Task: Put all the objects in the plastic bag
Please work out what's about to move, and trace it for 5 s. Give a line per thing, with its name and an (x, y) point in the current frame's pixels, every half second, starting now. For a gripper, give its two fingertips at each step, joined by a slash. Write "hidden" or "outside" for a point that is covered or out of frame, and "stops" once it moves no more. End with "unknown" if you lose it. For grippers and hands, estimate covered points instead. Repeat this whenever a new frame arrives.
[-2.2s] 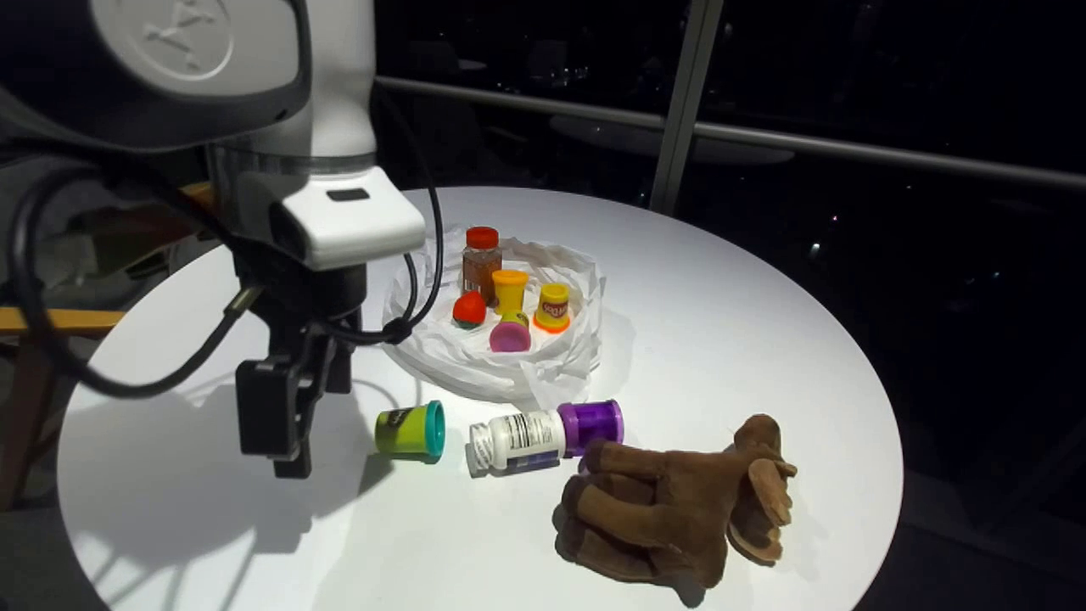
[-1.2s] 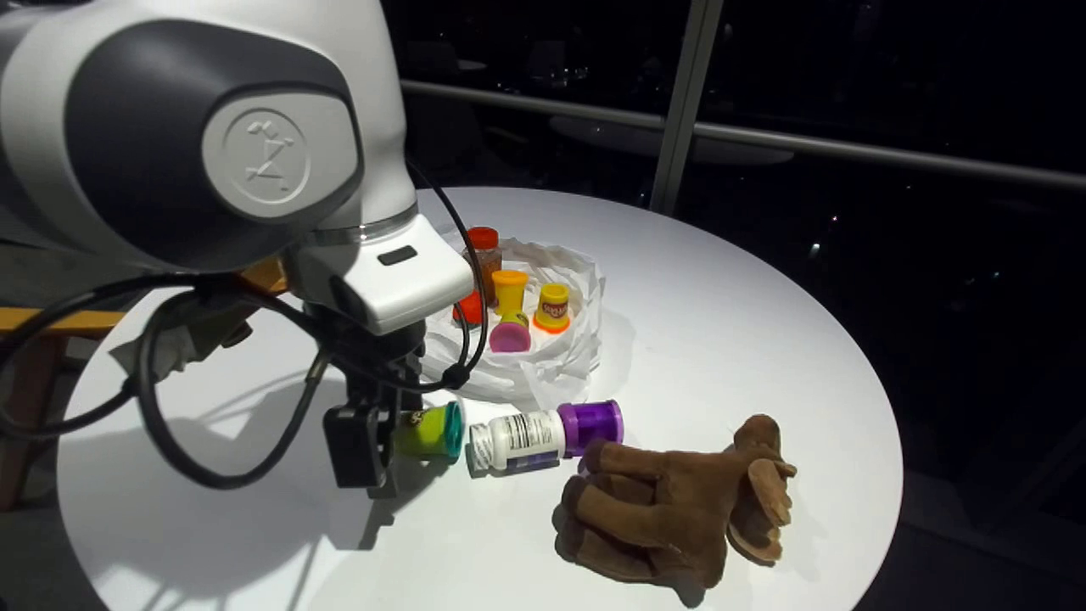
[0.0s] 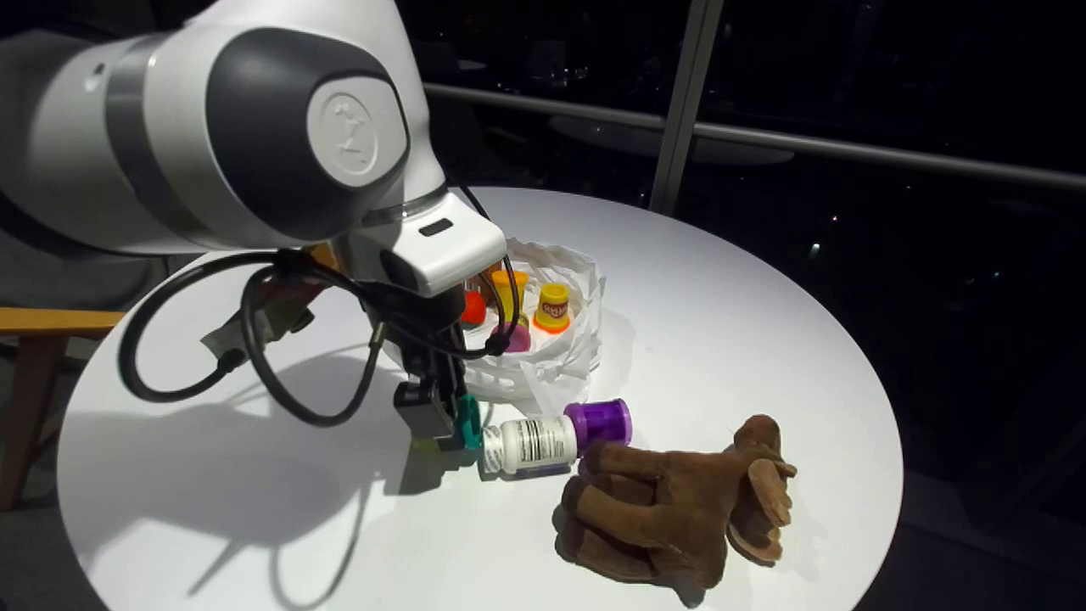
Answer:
green tub with teal lid: (446, 423) (449, 333) (485, 255) (516, 279) (548, 304) (571, 318) stops
gripper: (453, 444)/(457, 413) (457, 355)/(458, 327) (495, 271)/(494, 247) (531, 295)/(531, 275) (554, 311)/(555, 293) (559, 299)/(558, 269) (511, 280)/(508, 243) (466, 347)/(450, 296) (375, 443)/(363, 370) (439, 461)/(425, 389) (482, 458)/(471, 393)

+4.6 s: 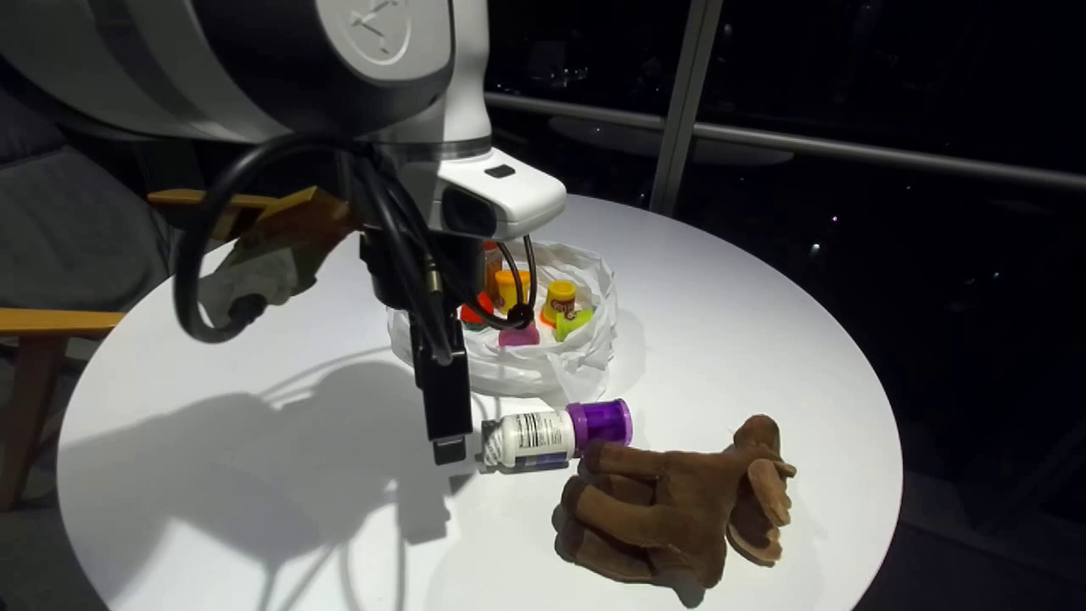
white pill bottle: (528, 440) (528, 440) (535, 453) (543, 440) (525, 381) (494, 306) (481, 286) (481, 313) (483, 325) stops
gripper: (453, 456)/(439, 386) (488, 463)/(478, 398) (528, 486)/(521, 436) (536, 484)/(530, 450) (536, 353)/(531, 327) (491, 279)/(489, 260) (488, 298)/(485, 273) (529, 302)/(525, 265) (556, 394)/(551, 343) (589, 469)/(584, 401) (601, 444)/(594, 379)

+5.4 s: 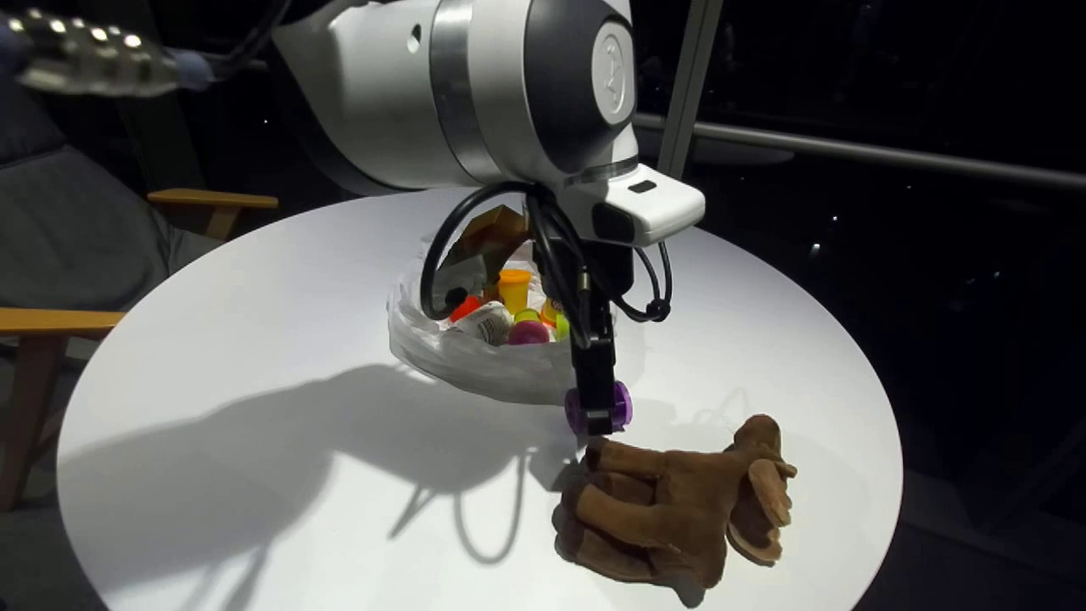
purple container: (597, 409) (599, 413) (621, 414) (632, 314) (570, 258) (528, 269) (521, 287) (518, 294) hidden hidden hidden
brown plush moose: (675, 509) (675, 509) (680, 511) (682, 513) (682, 513) (682, 513) (682, 513) (682, 513) (682, 513) (682, 513) (695, 523)
gripper: (602, 431)/(595, 372) (601, 431)/(596, 381) (611, 458)/(610, 430) (662, 348)/(656, 323) (561, 261)/(558, 243) (537, 299)/(534, 279) (546, 295)/(540, 260) (591, 370)/(560, 329) (685, 537)/(618, 463) (689, 574)/(642, 483) outside/(664, 531)

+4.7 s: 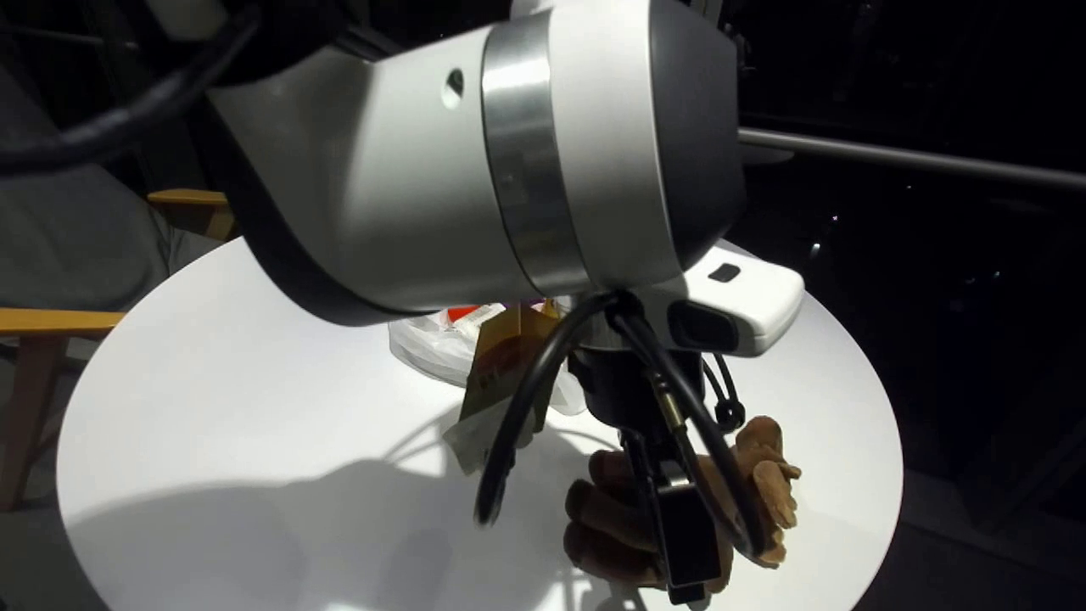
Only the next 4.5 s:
brown plush moose: (682, 513) (704, 529) (757, 553) (764, 349) (616, 160) (509, 190) (504, 239) (499, 285) stops
gripper: (688, 591)/(648, 494) outside/(678, 561) (743, 604)/(739, 592) (766, 376)/(760, 367) (600, 155)/(597, 152) (500, 203)/(498, 200) (478, 264)/(476, 259) (491, 299)/(482, 281) (504, 243)/(483, 216) (324, 95)/(305, 122)

